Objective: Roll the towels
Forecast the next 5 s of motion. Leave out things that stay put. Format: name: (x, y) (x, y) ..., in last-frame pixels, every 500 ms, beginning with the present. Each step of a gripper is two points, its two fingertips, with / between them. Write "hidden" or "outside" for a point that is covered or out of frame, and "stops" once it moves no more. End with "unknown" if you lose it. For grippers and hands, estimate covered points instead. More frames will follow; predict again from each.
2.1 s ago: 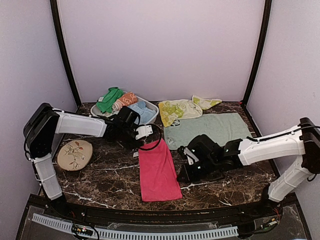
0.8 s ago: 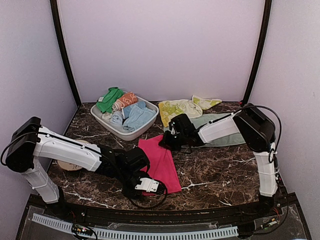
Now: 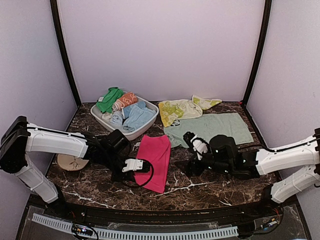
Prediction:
pink towel: (153, 162) (150, 163) (150, 163) (149, 163) (148, 164) (148, 163) (149, 163) (149, 162) (148, 162) (146, 165) (146, 165)
robot's left gripper: (135, 179)/(135, 181) (133, 183)/(133, 185) (132, 184)/(132, 187) (132, 182)/(132, 186) (128, 173)/(126, 185) (128, 168)/(125, 180) (140, 178)/(136, 189) (138, 178)/(138, 181) (138, 180)/(138, 181) (136, 185)/(136, 186) (136, 185)/(136, 186)
robot's right gripper: (174, 164)/(187, 151) (154, 205)/(156, 188) (149, 196)/(151, 186) (149, 197)/(151, 187) (151, 189)/(152, 188) (151, 188)/(151, 187) (151, 186)/(152, 186) (152, 185)/(153, 185) (159, 175)/(172, 167) (172, 180)/(185, 159) (150, 200)/(150, 184)

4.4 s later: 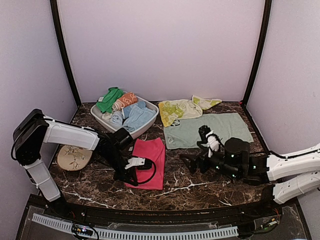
robot's left gripper: (137, 183)/(137, 185) (137, 185)/(136, 186) (137, 185)/(136, 186) (135, 178)/(133, 184) (121, 166)/(118, 180) (136, 173)/(131, 187) (137, 177)/(135, 184) (136, 178)/(135, 179) (135, 182)/(135, 183) stops
robot's right gripper: (179, 157)/(195, 145) (154, 198)/(156, 181) (145, 195)/(144, 185) (145, 190)/(145, 187) (147, 186)/(147, 185) (146, 184)/(146, 183) (145, 183)/(146, 183) (154, 180)/(162, 173) (180, 153)/(196, 143) (156, 196)/(156, 180) (146, 190)/(144, 180)

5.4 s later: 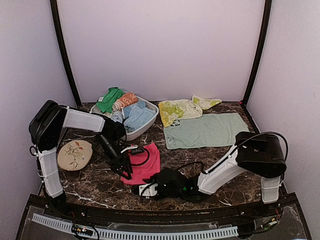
robot's left gripper: (131, 173)/(129, 178) (118, 160)/(115, 174) (130, 175)/(126, 187) (136, 169)/(133, 180) (136, 168)/(134, 177) (136, 169)/(135, 174) (137, 172)/(137, 174) (135, 180)/(135, 181) (136, 179)/(136, 180) (130, 170)/(128, 176) (118, 160)/(117, 171)
robot's right gripper: (143, 184)/(143, 182) (142, 181)/(143, 178) (141, 178)/(142, 177) (142, 177)/(142, 176) (142, 176)/(143, 176) (142, 175)/(145, 174) (157, 164)/(163, 157) (150, 198)/(149, 184) (142, 190)/(140, 180) (140, 181)/(142, 174) (141, 173)/(142, 170)

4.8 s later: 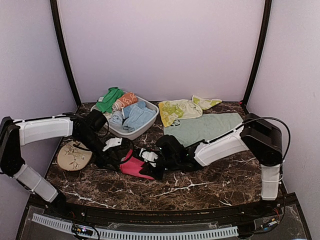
robot's left gripper: (120, 161)/(118, 171) (126, 163)/(124, 174) (137, 160)/(135, 170) (136, 162)/(136, 167) (137, 168)/(137, 171) (137, 171)/(136, 174) (137, 170)/(137, 173) (138, 170)/(137, 173) (138, 170)/(137, 173) (135, 168)/(134, 172) (112, 152)/(112, 161)
robot's right gripper: (140, 173)/(142, 170) (140, 169)/(141, 168) (141, 167)/(142, 167) (150, 166)/(155, 164) (147, 188)/(151, 174) (145, 188)/(144, 176) (153, 188)/(152, 177) (131, 186)/(132, 174) (140, 181)/(141, 170) (140, 180)/(142, 169) (140, 172)/(141, 169)

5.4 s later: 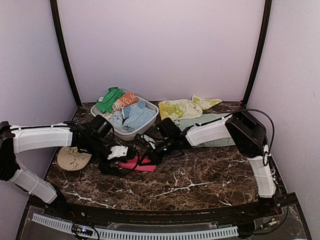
pink towel: (138, 164) (139, 163) (140, 163) (141, 163) (140, 162) (138, 161) (134, 150) (115, 92) (126, 92) (135, 99) (133, 99)
robot's left gripper: (126, 162)/(123, 176) (135, 160)/(131, 175) (135, 155)/(133, 170) (137, 153)/(135, 169) (140, 158)/(139, 163) (139, 157)/(138, 161) (133, 151)/(133, 154) (108, 89)/(111, 92) (122, 99)/(124, 102) (128, 96)/(130, 99) (129, 101)/(131, 104)
robot's right gripper: (140, 166)/(141, 165) (143, 163)/(143, 163) (143, 163)/(144, 163) (143, 163)/(144, 163) (145, 160)/(147, 161) (167, 149)/(172, 149) (163, 147)/(169, 143) (172, 138)/(177, 135) (176, 145)/(182, 142) (179, 146)/(185, 144) (181, 145)/(187, 144)

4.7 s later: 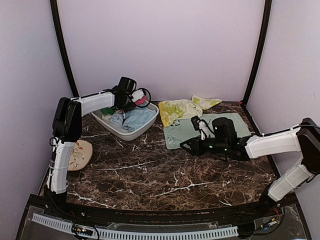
pink towel: (135, 101) (131, 97) (119, 101) (110, 104) (108, 97) (106, 104) (106, 114) stops
robot's left gripper: (129, 101)/(131, 104) (127, 96)/(128, 99) (101, 99)/(101, 103) (106, 100)/(106, 104) (102, 88)/(103, 93) (103, 104)/(103, 108) (101, 108)/(100, 111) (101, 106)/(98, 117) (98, 104)/(94, 119) (96, 97)/(98, 111) (95, 101)/(100, 113)
robot's right gripper: (180, 145)/(186, 143) (181, 146)/(186, 144) (181, 146)/(186, 145) (180, 146)/(185, 145) (178, 148)/(183, 147) (177, 150)/(183, 149) (178, 150)/(183, 149) stops

